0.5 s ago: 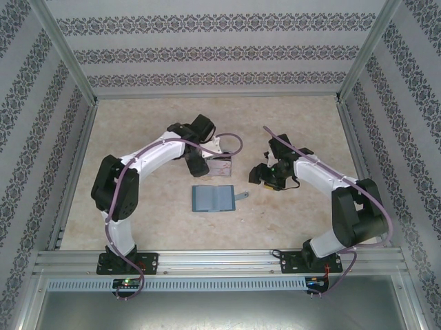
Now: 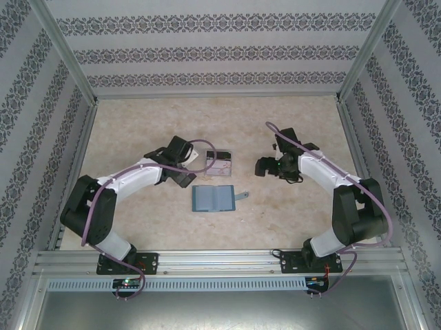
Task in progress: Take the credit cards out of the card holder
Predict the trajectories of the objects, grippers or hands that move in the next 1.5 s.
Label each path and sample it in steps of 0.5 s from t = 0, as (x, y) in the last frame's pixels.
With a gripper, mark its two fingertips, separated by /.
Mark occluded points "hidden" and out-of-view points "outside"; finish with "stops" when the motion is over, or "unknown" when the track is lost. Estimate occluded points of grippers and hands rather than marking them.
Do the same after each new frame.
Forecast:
robot's left gripper: (170, 159)/(187, 176) (130, 160)/(154, 163) (130, 157)/(153, 157) (129, 155)/(152, 155)
robot's right gripper: (260, 173)/(283, 176) (289, 166)/(312, 168) (287, 149)/(309, 151) (285, 148)/(308, 149)

